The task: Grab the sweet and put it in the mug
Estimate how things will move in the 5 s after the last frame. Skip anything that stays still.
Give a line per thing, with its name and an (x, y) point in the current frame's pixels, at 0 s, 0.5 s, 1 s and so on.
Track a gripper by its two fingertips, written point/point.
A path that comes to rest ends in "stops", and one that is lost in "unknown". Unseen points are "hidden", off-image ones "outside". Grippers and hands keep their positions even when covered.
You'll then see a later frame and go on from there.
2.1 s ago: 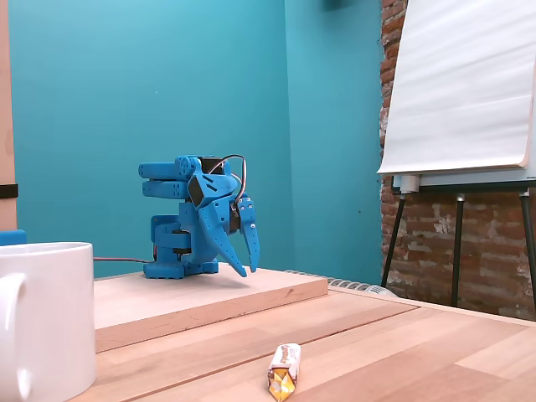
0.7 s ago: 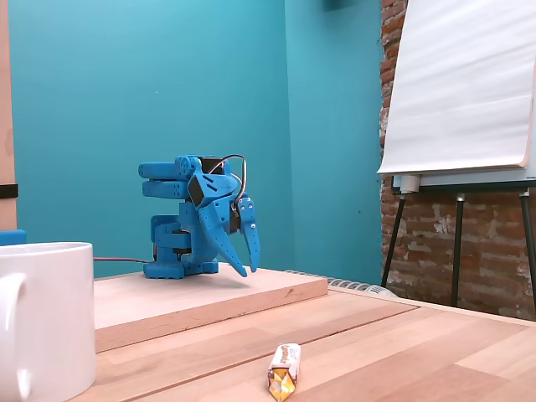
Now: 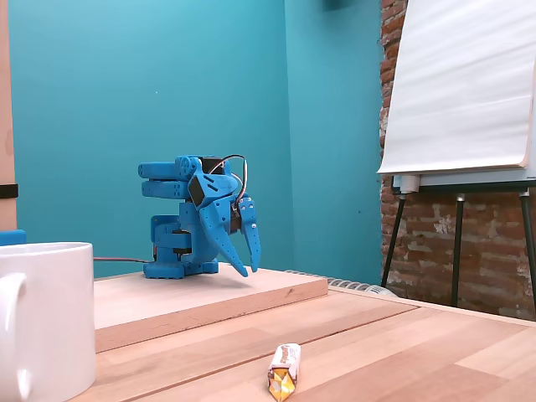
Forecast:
blue robot gripper: (246, 276)/(255, 271) (231, 261)/(238, 257) (215, 246)/(221, 243) (199, 231)/(204, 229) (213, 222)/(232, 211) (227, 213)/(260, 193) (235, 223)/(275, 200) (239, 247)/(281, 223) (244, 271)/(286, 246) (247, 287)/(292, 267) (250, 306)/(297, 289)

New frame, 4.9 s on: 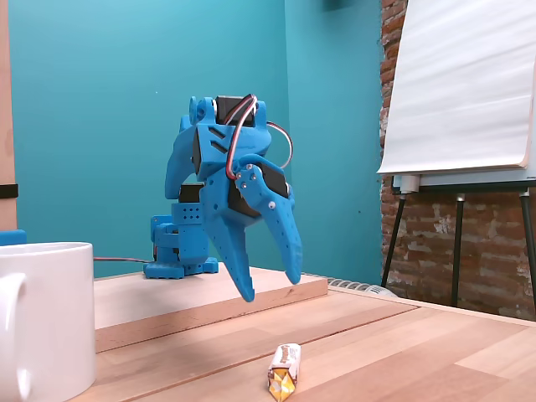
white and yellow wrapped sweet: (284, 370) (284, 370) (284, 370) (284, 370) (284, 370) (282, 369) (270, 366) (247, 316) (180, 131) (105, 175) (29, 219)
blue robot gripper: (250, 301)/(296, 283) (250, 329)/(302, 314) (248, 355)/(302, 345) (256, 375)/(313, 360) (255, 378)/(312, 364) (250, 380)/(306, 369) (250, 380)/(290, 372) (236, 329)/(263, 322) (168, 140)/(189, 135) (94, 182)/(110, 181) (20, 224)/(30, 227)

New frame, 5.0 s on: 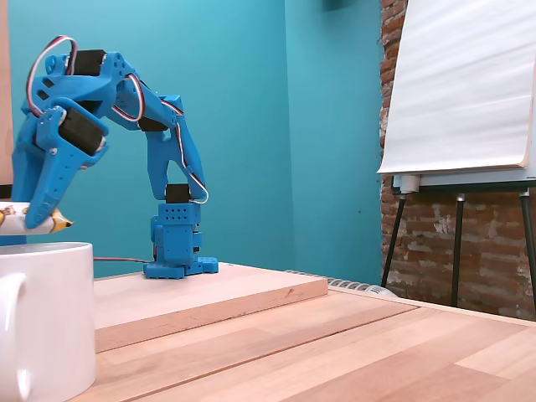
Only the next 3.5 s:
blue robot gripper: (20, 224)/(30, 227) (26, 224)/(37, 226) (40, 218)/(64, 209) (204, 196)/(214, 192) (241, 247)/(250, 243) (240, 275)/(248, 271) stops

